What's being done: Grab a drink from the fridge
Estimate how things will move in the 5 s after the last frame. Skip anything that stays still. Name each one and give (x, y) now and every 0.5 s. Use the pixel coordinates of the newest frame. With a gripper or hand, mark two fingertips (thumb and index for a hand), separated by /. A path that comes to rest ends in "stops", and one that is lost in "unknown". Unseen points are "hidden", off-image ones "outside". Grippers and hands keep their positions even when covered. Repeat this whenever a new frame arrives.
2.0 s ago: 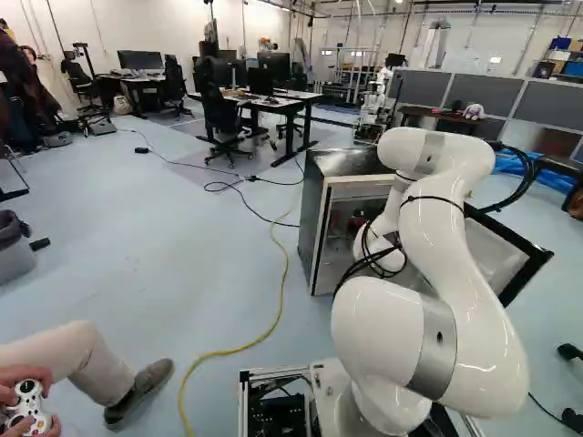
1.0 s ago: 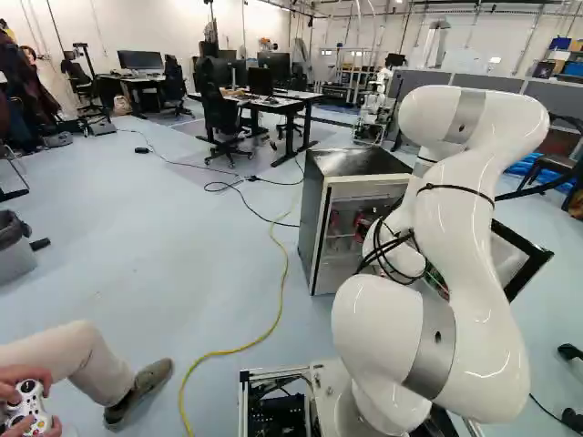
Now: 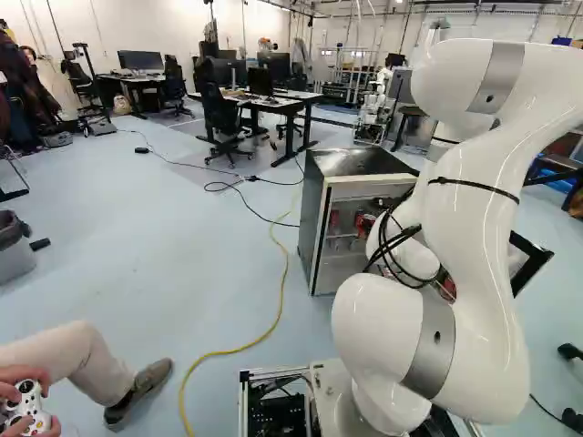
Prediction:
red soda can: (367, 225) (370, 219) (372, 212) (375, 205) (375, 200) (375, 195) (375, 190) (375, 183) (374, 177) (374, 173) (372, 170)
robot's right gripper: (363, 220)/(374, 222) (364, 213)/(375, 215) (366, 206)/(378, 207) (368, 198)/(380, 199) (370, 192)/(382, 193) (369, 187)/(381, 187) (369, 181)/(381, 181) (369, 176)/(381, 175) (369, 170)/(381, 169) (369, 164)/(381, 163) (366, 163)/(378, 161)

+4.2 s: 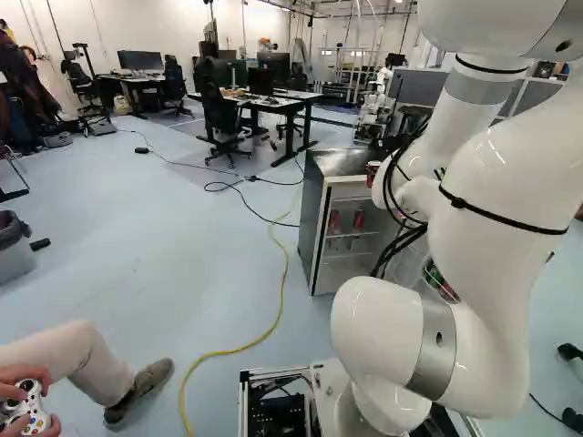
red soda can: (374, 175) (373, 172) (372, 169) (371, 167) (371, 164) (371, 162) hidden hidden hidden hidden hidden
hand on the right: (28, 415)/(56, 415) (28, 415)/(55, 415) (28, 415)/(55, 415) (28, 415)/(55, 414) (28, 416)/(55, 414) (28, 416)/(55, 414) (27, 417)/(55, 414) (31, 422)/(55, 413) (34, 425)/(55, 412) (34, 423)/(55, 413) (31, 419)/(55, 415)
robot's right gripper: (369, 168)/(381, 167) (368, 164)/(380, 163) (365, 162)/(376, 160) (362, 159)/(373, 157) (362, 156)/(373, 155) (365, 153)/(376, 153) (367, 152)/(378, 152) (370, 154)/(380, 154) (367, 154)/(383, 155) (361, 155)/(394, 157) (367, 158)/(402, 160)

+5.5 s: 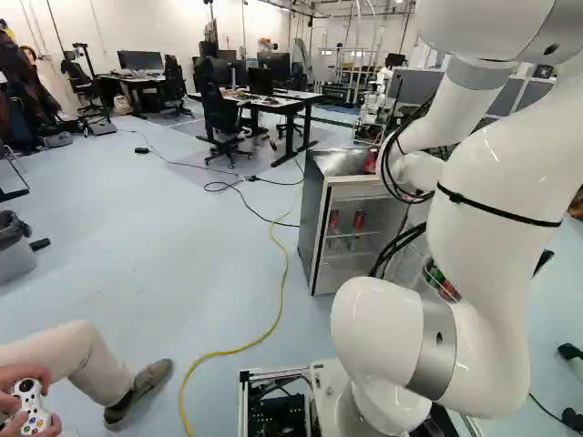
robot's right gripper: (382, 152)/(420, 156) (395, 153)/(434, 156) (408, 155)/(448, 160) (421, 157)/(463, 162) (436, 160)/(480, 166) (454, 165)/(500, 174) (470, 175)/(519, 189) (482, 189)/(532, 208) (494, 201)/(543, 226) (507, 210)/(557, 241) (516, 214)/(566, 245)

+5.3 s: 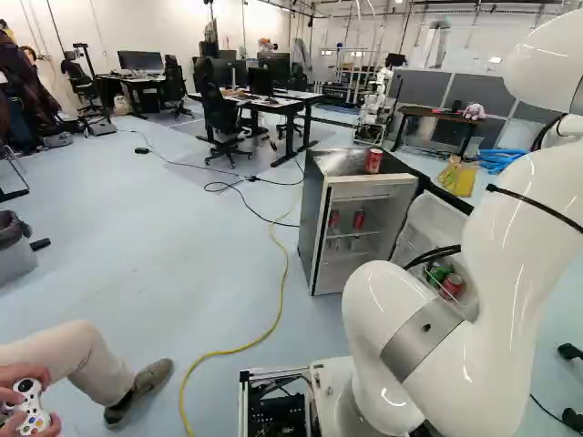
black mini fridge door: (455, 264) (455, 264) (455, 264) (449, 265) (443, 266) (438, 266) (433, 267) (425, 267) (416, 266) (406, 265) (398, 263)
robot's right gripper: (512, 220)/(560, 251) (505, 229)/(551, 261) (503, 234)/(550, 268) (496, 238)/(543, 272) (489, 239)/(536, 274) (481, 239)/(528, 273) (472, 239)/(519, 273) (462, 240)/(508, 274) (451, 240)/(497, 273) (439, 239)/(484, 272) (425, 238)/(470, 269)

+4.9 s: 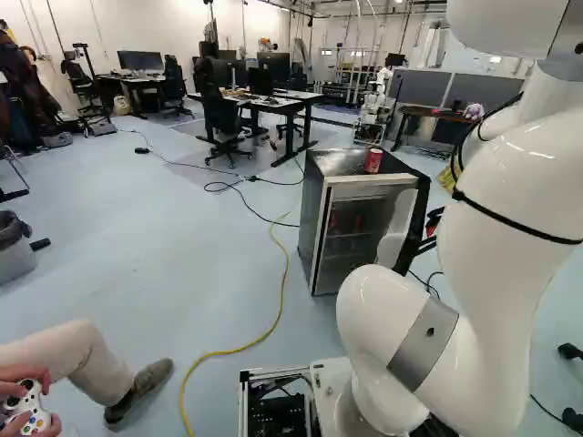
black mini fridge door: (400, 263) (392, 262) (386, 259) (380, 256) (376, 251) (372, 247) (369, 242) stops
hand on the left: (26, 392)/(46, 392) (27, 392)/(46, 392) (27, 392)/(46, 392) (28, 392)/(46, 392) (27, 393)/(46, 392) (27, 393)/(46, 392) (19, 399)/(45, 392) (17, 401)/(45, 392) stops
robot's right gripper: (428, 238)/(473, 269) (414, 236)/(458, 265) (397, 231)/(441, 256) (380, 225)/(422, 246) (364, 217)/(404, 234) (349, 209)/(387, 223) (341, 207)/(379, 218) (345, 204)/(383, 213) (346, 199)/(386, 204) (342, 189)/(379, 189) (336, 182)/(372, 178)

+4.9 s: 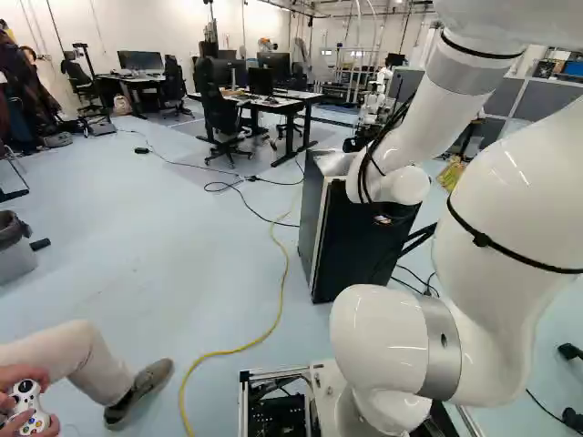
hand on the left: (15, 403)/(44, 391) (17, 406)/(45, 391) (24, 400)/(45, 391) (22, 401)/(45, 391) (24, 400)/(45, 391) (27, 399)/(45, 391) (26, 399)/(45, 391) (27, 399)/(45, 391) (27, 399)/(45, 391) (22, 401)/(44, 392) (17, 402)/(44, 392)
robot's right gripper: (337, 183)/(373, 180) (336, 179)/(374, 175) (345, 188)/(385, 185) (344, 202)/(382, 200) (343, 210)/(380, 208) (341, 214)/(378, 213) (340, 211)/(375, 209) (341, 208)/(376, 206) (341, 204)/(375, 203) stops

